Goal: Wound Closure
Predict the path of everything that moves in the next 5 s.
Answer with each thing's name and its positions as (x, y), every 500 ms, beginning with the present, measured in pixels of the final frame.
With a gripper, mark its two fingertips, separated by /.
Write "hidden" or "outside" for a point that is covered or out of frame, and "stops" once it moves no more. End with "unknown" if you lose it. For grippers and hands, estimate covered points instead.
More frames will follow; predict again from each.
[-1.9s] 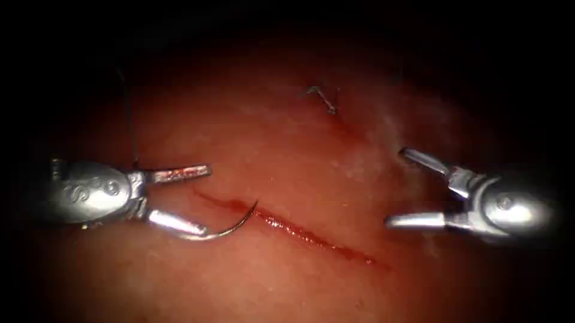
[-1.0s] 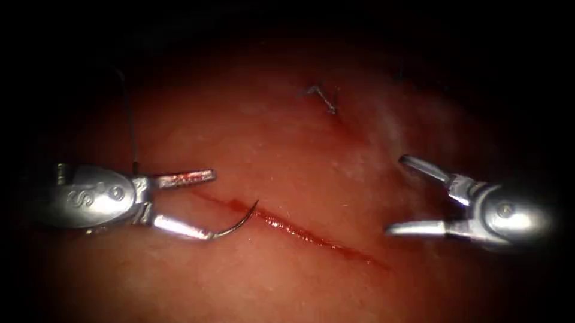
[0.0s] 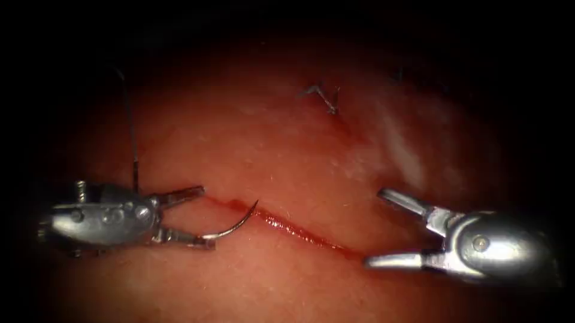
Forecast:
curved suture needle: (186, 218) (187, 220) (179, 223) (189, 229) (210, 239) (228, 252) (242, 262) (246, 267) (245, 267) (252, 271) (287, 236)
left gripper: (205, 190)/(215, 245) (214, 206)/(223, 257) (217, 227)/(221, 258) (225, 245)/(224, 264) (244, 263)/(239, 282) (265, 283)/(256, 303) (282, 297)/(272, 317) (286, 302)/(276, 320) (287, 305)/(277, 322) (297, 254)/(254, 322) (294, 229)/(256, 322)
right gripper: (378, 192)/(364, 262) (371, 190)/(356, 259) (364, 189)/(349, 258) (364, 179)/(348, 248) (339, 162)/(325, 226) (296, 143)/(283, 202) (258, 137)/(249, 194) (226, 142)/(217, 199) (207, 167)/(204, 184) (221, 168)/(219, 184) (266, 127)/(263, 143)

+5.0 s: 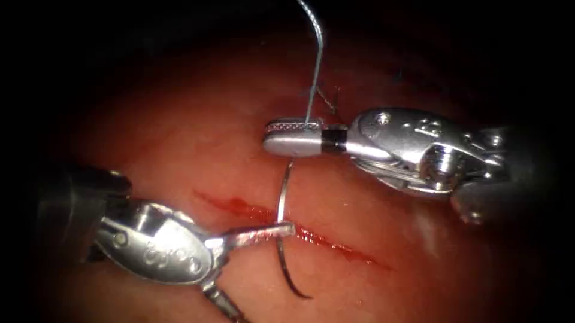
curved suture needle: (287, 236) (290, 205) (286, 200) (279, 195) (273, 191) (277, 188) (281, 188) (285, 191) (288, 190) (296, 178) (304, 150)
left gripper: (294, 229)/(256, 322) (291, 179)/(281, 270) (303, 214)/(298, 262) (305, 235)/(303, 255) (298, 233)/(296, 250) (300, 231)/(298, 249) (303, 232)/(301, 251) (308, 234)/(304, 258) (305, 226)/(299, 271) (278, 234)/(270, 281) (256, 240)/(252, 268)
right gripper: (266, 127)/(263, 143) (278, 96)/(274, 110) (274, 95)/(271, 110) (278, 89)/(269, 118) (291, 88)/(275, 134) (304, 107)/(290, 150) (300, 118)/(289, 156) (279, 119)/(272, 152) (278, 128)/(273, 147) (289, 115)/(286, 128) (303, 83)/(299, 96)

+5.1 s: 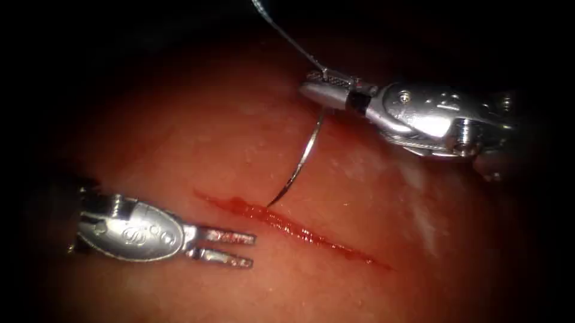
curved suture needle: (305, 144) (290, 131) (287, 130) (290, 136) (288, 146) (281, 157) (280, 158) (282, 150) (282, 146) (281, 148) (270, 170)
left gripper: (255, 239)/(252, 263) (252, 234)/(250, 253) (251, 239)/(249, 251) (251, 240)/(249, 251) (250, 240)/(249, 251) (251, 242)/(250, 252) (253, 246)/(251, 257) stops
right gripper: (305, 76)/(300, 89) (287, 57)/(279, 73) (270, 62)/(267, 78) (270, 70)/(266, 86) (263, 82)/(261, 98) (254, 99)/(252, 115) (258, 103)/(256, 119) (265, 92)/(261, 109) (270, 89)/(266, 105) (267, 96)/(261, 112) (255, 119)/(250, 134)

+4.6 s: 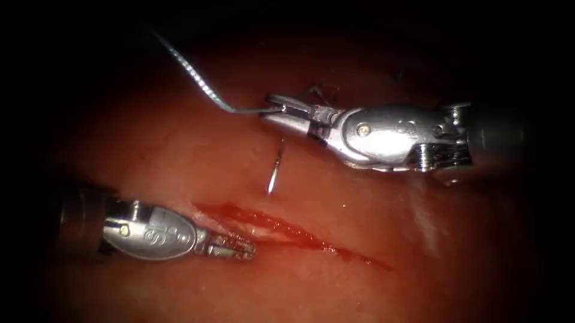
curved suture needle: (280, 148) (267, 176) (253, 204) (255, 213) (264, 209) (266, 207) (268, 205) (266, 225) (241, 262) (217, 280) (221, 199)
left gripper: (256, 247)/(253, 258) (256, 247)/(253, 258) (255, 247)/(253, 258) (251, 252)/(248, 262) (249, 256)/(245, 270) (262, 244)/(256, 273) (275, 231)/(268, 276) (273, 260)/(270, 282) (241, 294)/(236, 303) (211, 308)/(203, 312) (221, 231)/(215, 257)
right gripper: (267, 98)/(261, 114) (253, 124)/(248, 139) (238, 151)/(235, 163) (253, 147)/(246, 172) (282, 127)/(269, 170) (290, 127)/(277, 170) (298, 127)/(285, 170) (298, 130)/(283, 173) (297, 136)/(282, 179) (299, 141)/(283, 186) (313, 137)/(297, 186)

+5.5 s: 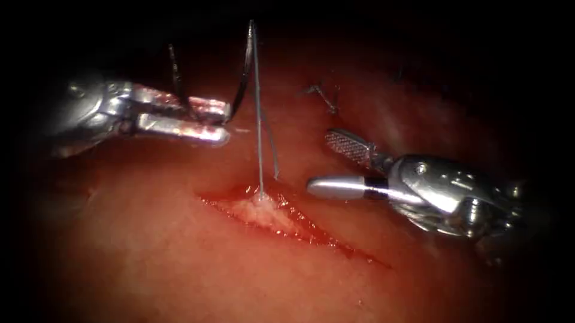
curved suture needle: (220, 88) (243, 164) (261, 183) (275, 199) (278, 202) (278, 203) (280, 203) (295, 201) (306, 182) (300, 173) (301, 174)
left gripper: (230, 110)/(227, 136) (252, 196)/(252, 220) (267, 225)/(266, 246) (281, 249)/(279, 268) (288, 255)/(286, 273) (289, 258)/(287, 277) (289, 254)/(284, 280) (275, 243)/(264, 291) (244, 261)/(239, 276) (254, 226)/(251, 237) (254, 209)/(250, 219)
right gripper: (326, 136)/(306, 186) (324, 144)/(305, 181) (298, 154)/(279, 186) (276, 163)/(258, 189) (273, 166)/(256, 186) (269, 169)/(254, 188) (265, 172)/(257, 186) (278, 160)/(273, 170) (293, 133)/(288, 144) (292, 116)/(285, 129) (293, 109)/(285, 125)

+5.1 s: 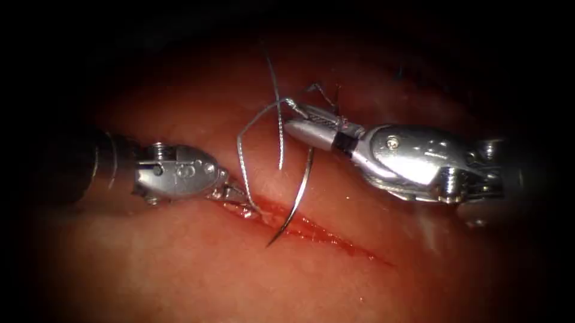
curved suture needle: (301, 174) (300, 168) (298, 161) (288, 173) (275, 179) (270, 181) (268, 183) (267, 183) (265, 182) (262, 185) (259, 189)
left gripper: (254, 205)/(250, 215) (256, 206)/(251, 216) (257, 206)/(252, 216) (255, 207)/(249, 217) (249, 208)/(243, 218) (230, 215)/(226, 227) (221, 249)/(218, 262) (220, 290)/(216, 303) stops
right gripper: (293, 108)/(285, 125) (290, 102)/(282, 118) (287, 97)/(279, 110) (277, 112)/(268, 125) (263, 118)/(255, 131) (259, 119)/(251, 134) (256, 120)/(248, 135) (255, 119)/(248, 135) (254, 121)/(247, 135) (251, 126)/(243, 140) (248, 131)/(240, 145)

